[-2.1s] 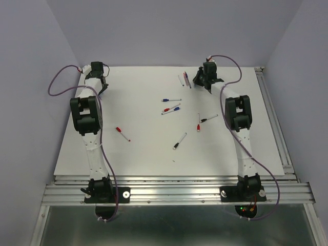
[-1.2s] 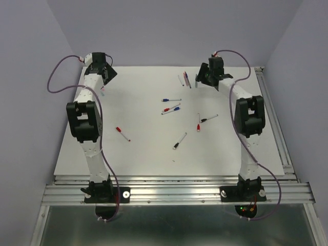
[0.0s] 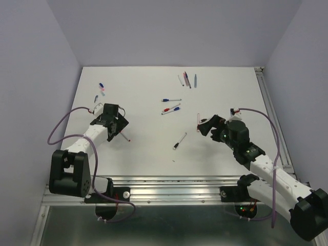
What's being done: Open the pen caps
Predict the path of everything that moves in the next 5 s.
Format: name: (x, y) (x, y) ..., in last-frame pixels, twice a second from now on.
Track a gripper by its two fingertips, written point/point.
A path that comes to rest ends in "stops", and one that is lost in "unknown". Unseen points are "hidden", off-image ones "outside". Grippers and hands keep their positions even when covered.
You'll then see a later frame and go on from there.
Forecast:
white marker with red tip: (124, 135) (125, 135) (125, 134) (143, 133) (158, 138) (166, 139) (170, 139) (170, 148) (171, 158) (190, 126) (200, 104)
red marker cap: hidden hidden (120, 128) (140, 126) (156, 131) (163, 132) (167, 132) hidden hidden hidden hidden
robot's left gripper: (113, 135)/(124, 125) (116, 132)/(122, 127) (120, 127)/(120, 127) (139, 122)/(139, 122) (157, 129)/(157, 129) (165, 133)/(166, 132) (167, 130)/(167, 130) (159, 119)/(160, 118) (136, 107)/(137, 106) (123, 109)/(124, 108) (114, 106)/(114, 105)
robot's right gripper: (198, 125)/(210, 130) (199, 124)/(212, 129) (198, 125)/(209, 129) (172, 143)/(183, 141) (161, 146)/(172, 141) (159, 144)/(165, 142) (163, 144)/(164, 144) (158, 169)/(158, 168) (163, 171)/(164, 170) (184, 131)/(184, 131) (196, 102)/(197, 102)

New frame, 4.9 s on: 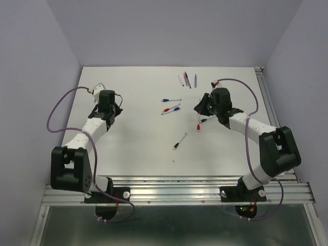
white marker with red tip: (200, 104) hidden hidden (202, 84) stops
white marker with black tip: (180, 140) (180, 140) (180, 140) (180, 140) (180, 140) (180, 140) (180, 140) (180, 140) (180, 141) (176, 141) (160, 140)
black marker cap: (176, 146) (176, 146) (176, 146) (176, 146) (176, 146) (176, 146) (176, 146) (176, 146) (176, 146) (174, 147) (162, 146)
robot's left gripper: (115, 109)/(116, 109) (109, 100)/(110, 100) (102, 100)/(103, 99) (102, 104)/(103, 103) (99, 104)/(108, 98) (116, 104)/(130, 97) (167, 127)/(182, 130) (179, 132)/(191, 136) (182, 135)/(184, 135) (177, 135)/(178, 135) (157, 128)/(158, 128)
robot's right gripper: (195, 108)/(195, 108) (201, 87)/(202, 87) (201, 82)/(202, 82) (201, 82)/(203, 83) (205, 84)/(209, 85) (213, 85)/(229, 91) (216, 120)/(228, 129) (219, 121)/(228, 131) (222, 123)/(232, 134) (208, 128)/(219, 136) (173, 148)/(184, 148)

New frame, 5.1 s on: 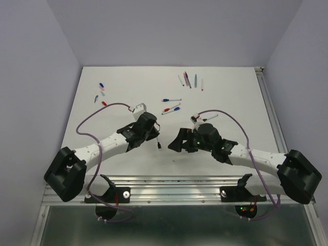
white marker with black tip: (157, 140) (155, 138) (154, 136) (154, 133) (148, 155) (148, 153) (149, 136) (145, 129) (133, 119) (120, 109) (114, 126)
black marker cap: (159, 146) (158, 145) (156, 142) (157, 140) (154, 161) (154, 161) (153, 144) (149, 137) (151, 145) (154, 156) (136, 122)
robot's left gripper: (155, 131)/(157, 131) (153, 131)/(154, 130) (151, 129)/(152, 128) (149, 121)/(150, 121) (119, 102)/(119, 102) (122, 107)/(132, 99) (140, 127)/(147, 122) (150, 126)/(150, 126) (140, 104)/(140, 103) (124, 107)/(124, 106) (115, 130)/(116, 130)
robot's right gripper: (167, 147)/(179, 147) (153, 145)/(160, 144) (153, 146)/(154, 146) (152, 142)/(153, 142) (149, 183)/(150, 182) (153, 167)/(155, 167) (152, 144)/(154, 144) (145, 139)/(147, 138) (143, 177)/(144, 176) (151, 160)/(153, 159) (131, 122)/(132, 122)

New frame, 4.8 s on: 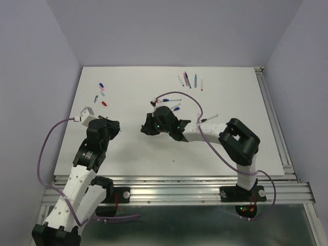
white marker with black tip: (115, 125) (114, 129) (114, 131) (119, 127) (145, 104) (174, 91) (188, 92) (191, 93) stops
black marker cap: (143, 127) (126, 116) (117, 113) (116, 114) hidden (116, 114) (116, 114) (116, 114) hidden hidden (116, 114)
robot's left gripper: (117, 123)/(117, 122) (113, 130)/(114, 129) (115, 130)/(115, 129) (119, 128)/(120, 128) (144, 104)/(145, 103) (181, 88)/(182, 88) (188, 92)/(191, 91) (184, 92)/(195, 90) (178, 86)/(190, 89) (170, 90)/(181, 98) (172, 92)/(181, 100)
robot's right gripper: (141, 131)/(142, 130) (122, 119)/(123, 119) (112, 110)/(122, 108) (127, 105)/(140, 103) (186, 102)/(200, 109) (211, 115)/(225, 126) (213, 116)/(226, 127) (211, 116)/(225, 127) (210, 118)/(224, 129) (207, 121)/(222, 130) (206, 122)/(221, 131)

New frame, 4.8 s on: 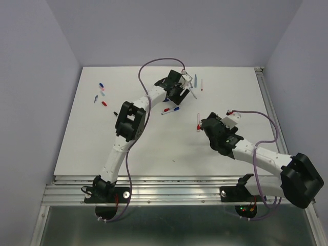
white marker with blue tip: (173, 100) hidden (170, 99) (160, 98) (154, 112) (155, 132) (158, 132) (145, 114) (137, 103) (130, 117) (124, 133)
blue marker cap: (165, 100) (166, 100) (165, 102) (157, 103) (154, 119) (158, 141) (162, 140) (161, 157) (168, 165) hidden hidden
robot's left gripper: (170, 94)/(180, 102) (173, 94)/(180, 100) (176, 98)/(177, 99) (163, 94)/(164, 94) (145, 92)/(146, 92) (153, 126)/(153, 126) (156, 128)/(157, 127) (151, 119)/(152, 118) (131, 95)/(132, 95) (129, 124)/(130, 123) (120, 129)/(121, 129)
robot's right gripper: (207, 122)/(221, 131) (206, 122)/(221, 131) (205, 123)/(220, 132) (204, 124)/(219, 132) (182, 125)/(193, 126) (159, 149)/(166, 145) (156, 146)/(159, 144) (158, 149)/(159, 149) (165, 173)/(167, 172) (153, 140)/(155, 140) (132, 130)/(134, 130)

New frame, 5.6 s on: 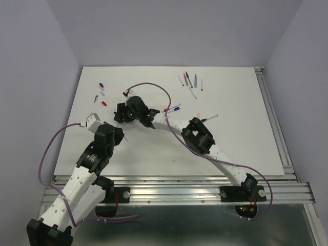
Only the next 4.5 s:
white marker with blue tip: (122, 133) (123, 134) (131, 121) (152, 108) (173, 94) (182, 93) (188, 94) stops
white marker with black cap: (209, 118) (209, 118) (209, 118) hidden hidden hidden (209, 118) (210, 118) (211, 119) (213, 125)
robot's left gripper: (119, 130)/(120, 129) (120, 130)/(121, 129) (129, 116)/(129, 116) (165, 85)/(166, 84) (177, 88)/(177, 88) (176, 89)/(185, 85) (164, 88)/(178, 84) (142, 120)/(156, 116) (136, 115)/(151, 110) (140, 116)/(154, 112)
robot's right gripper: (115, 119)/(123, 117) (126, 123)/(140, 119) (166, 112)/(183, 114) (201, 117)/(217, 125) (206, 118)/(221, 126) (205, 119)/(219, 127) (201, 108)/(215, 116) (206, 111)/(216, 116) (210, 114)/(213, 115) (217, 122)/(217, 123)

